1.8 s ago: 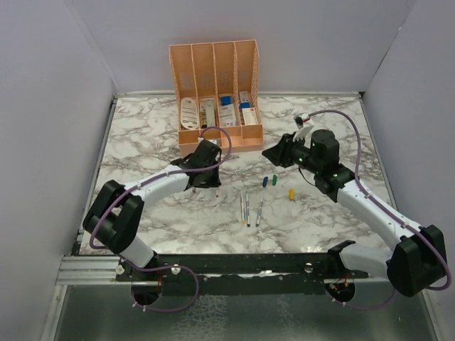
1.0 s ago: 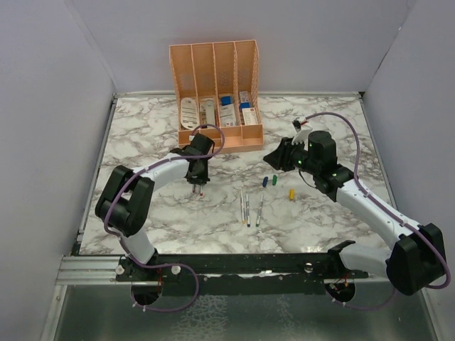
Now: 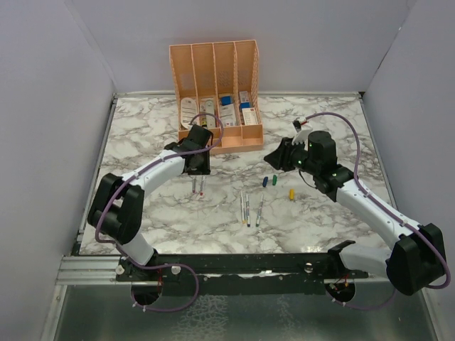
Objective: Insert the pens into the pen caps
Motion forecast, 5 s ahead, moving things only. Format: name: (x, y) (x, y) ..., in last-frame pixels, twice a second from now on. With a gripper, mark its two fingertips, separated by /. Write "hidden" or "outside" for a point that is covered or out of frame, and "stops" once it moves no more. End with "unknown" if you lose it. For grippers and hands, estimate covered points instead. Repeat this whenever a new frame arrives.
white pen with yellow tip: (242, 207) (242, 207) (242, 207) (242, 207) (242, 207) (241, 208) (238, 210) (234, 211) (229, 216) stops
robot's left gripper: (201, 173)/(207, 173) (221, 176)/(227, 176) (235, 189)/(241, 190) (237, 197)/(243, 198) (239, 199)/(245, 200) (238, 201)/(244, 203) (233, 206)/(240, 208) (230, 210)/(237, 212) (222, 218)/(228, 221) (219, 220)/(225, 223) (222, 218)/(228, 221)
robot's right gripper: (265, 158)/(270, 157) (274, 166)/(279, 166) (283, 172)/(288, 173) stops

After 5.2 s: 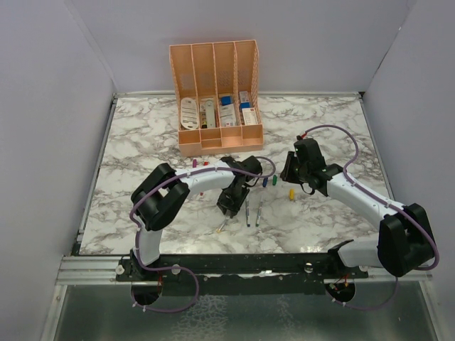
white pen with yellow tip: (227, 219) (227, 218) (227, 218) (227, 218) (228, 205) (232, 189) (232, 188) (236, 182) (248, 181) (262, 182) (268, 180)
yellow pen cap: (291, 194) (291, 194) (291, 194) (291, 194) (291, 195) (291, 196) (291, 196) (287, 187) (284, 160) (279, 145) (274, 147)
robot's left gripper: (226, 214)/(232, 217) (226, 215)/(231, 218) (226, 219)/(229, 220) (227, 219)/(228, 220) (228, 206)/(229, 207) (232, 188)/(234, 188) (233, 184)/(235, 185) (235, 180)/(237, 181) (248, 182)/(249, 183) (267, 182)/(269, 182) (270, 181)/(272, 181)
robot's right gripper: (281, 175)/(286, 176) (281, 175)/(286, 176) (281, 175)/(286, 176) (283, 176)/(288, 177) (290, 188)/(295, 189) (290, 192)/(296, 193) (290, 193)/(294, 193) (288, 191)/(290, 192) (286, 148)/(287, 148) (278, 143)/(279, 142) (273, 149)/(274, 148)

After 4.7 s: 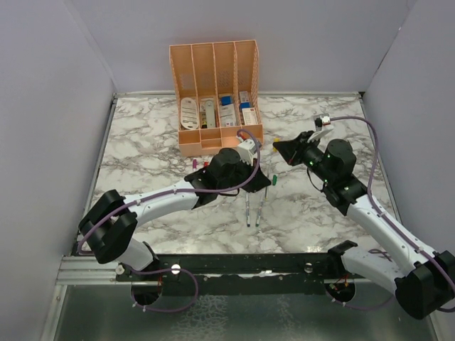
white pen with yellow tip: (267, 183) (269, 179) (271, 178) (270, 177) (270, 176) (270, 176) (270, 176) (271, 175) (270, 173) (268, 171) (263, 169)
yellow pen cap: (275, 144) (274, 150) (273, 152) (275, 150) (275, 151) (274, 152) (274, 152) (273, 154) (272, 155) (270, 154) (265, 152)
robot's left gripper: (269, 182)/(271, 182) (271, 180)/(272, 181) (272, 180)/(273, 181) (272, 180)/(273, 180) (272, 180)/(273, 180) (272, 180)/(273, 181) (272, 180)/(273, 181) (272, 179)/(273, 180) (271, 175)/(273, 176) (268, 170)/(269, 171) (263, 167)/(264, 168)
robot's right gripper: (275, 143)/(277, 142) (272, 152)/(273, 151) (273, 151)/(274, 150) (275, 149)/(276, 148) (275, 150)/(276, 150) (274, 150)/(275, 150) (274, 151)/(275, 150) (273, 154)/(275, 153) (272, 155)/(273, 154) (270, 154)/(271, 153) (264, 153)/(265, 153)

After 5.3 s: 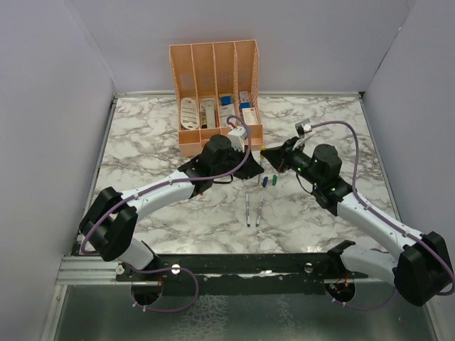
white pen with yellow tip: (260, 168) (245, 162) (223, 178) (213, 180) stops
yellow pen cap: (262, 151) (243, 146) hidden hidden hidden hidden hidden hidden (216, 164) stops
robot's left gripper: (261, 167)/(262, 167) (245, 164)/(247, 164) (223, 181)/(224, 181) (213, 182)/(214, 182) (211, 177)/(217, 177) (212, 168)/(218, 168) (228, 179)/(235, 180) (238, 200)/(246, 201) (240, 207)/(251, 209) (240, 213)/(251, 216) (233, 213)/(244, 217)
robot's right gripper: (262, 152)/(263, 152) (257, 154)/(265, 151) (262, 150)/(270, 148) (264, 156)/(273, 154) (265, 158)/(274, 156) (267, 159)/(276, 158) (273, 167)/(282, 167) (275, 172)/(284, 173) stops

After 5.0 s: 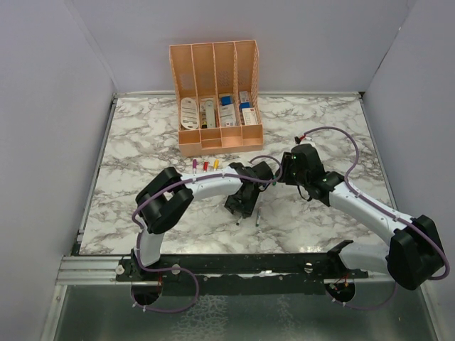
white pen with blue tip: (245, 210) (242, 207) (242, 207) (242, 206) (241, 205) (240, 205) (238, 199) (228, 178) (226, 174) stops
robot's left gripper: (233, 213)/(244, 217) (231, 211)/(241, 216) (237, 208)/(244, 212) (238, 209)/(243, 212) (237, 210)/(240, 212) (237, 211)/(239, 212) (233, 204)/(235, 205) (230, 176)/(232, 177) stops
robot's right gripper: (277, 173)/(285, 174) (277, 173)/(285, 174) (278, 172)/(286, 173) (278, 172)/(287, 173) (279, 173)/(287, 174) (279, 173)/(288, 174) (275, 181)/(283, 181) (266, 175)/(273, 175) (263, 178)/(269, 177) (262, 180)/(269, 180) (262, 183)/(268, 183)

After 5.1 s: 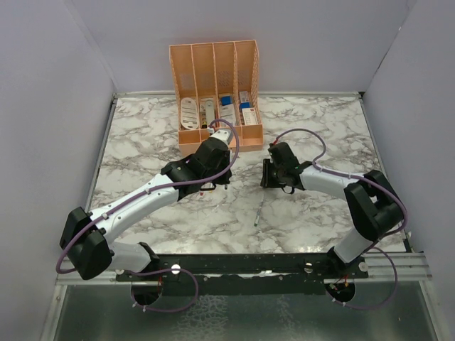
white pen with blue tip: (227, 171) (228, 172) (229, 172) (230, 172) (238, 173) (252, 175) (265, 178) (266, 177) stops
robot's left gripper: (228, 173)/(230, 174) (229, 174)/(231, 174) (229, 175)/(231, 176) (231, 174)/(232, 174) (232, 179)/(234, 179) (252, 179)/(253, 179) (266, 184)/(267, 184) (266, 182)/(267, 183) stops
robot's right gripper: (261, 184)/(268, 184) (260, 180)/(267, 180) (263, 179)/(267, 179) (264, 180)/(265, 180) (262, 165)/(264, 165) (271, 147)/(272, 147) (272, 141)/(273, 140) (271, 141)/(272, 141) (270, 142)/(272, 142) (269, 144)/(270, 144) (268, 146)/(269, 145)

